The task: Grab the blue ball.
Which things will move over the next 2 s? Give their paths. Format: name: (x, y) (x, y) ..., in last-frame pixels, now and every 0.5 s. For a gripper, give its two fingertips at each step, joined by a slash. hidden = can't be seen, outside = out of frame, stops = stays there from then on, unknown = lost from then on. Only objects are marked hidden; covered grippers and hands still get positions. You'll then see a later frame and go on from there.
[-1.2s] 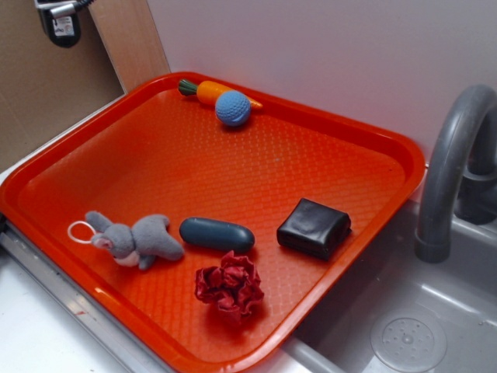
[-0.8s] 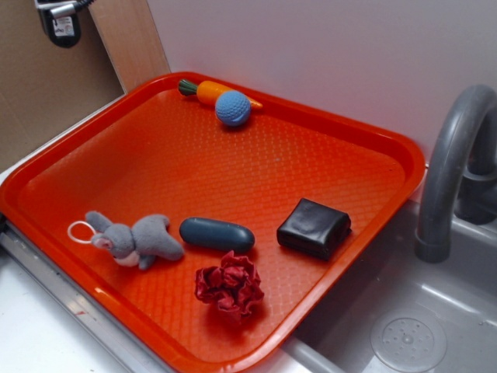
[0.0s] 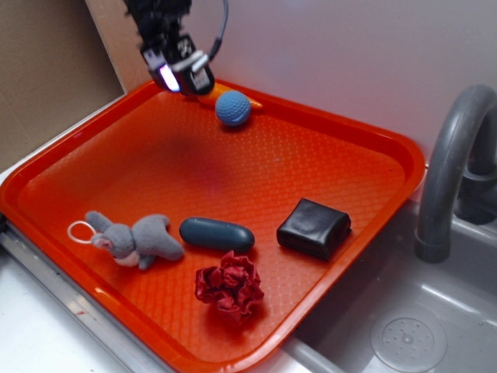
blue dimpled ball: (233, 108) (233, 108) (235, 109) (231, 112) (207, 97)
robot's right gripper: (182, 84)/(203, 86) (210, 108)/(236, 108) (224, 116)/(253, 116) (241, 119)/(262, 122) (208, 100)/(226, 108)

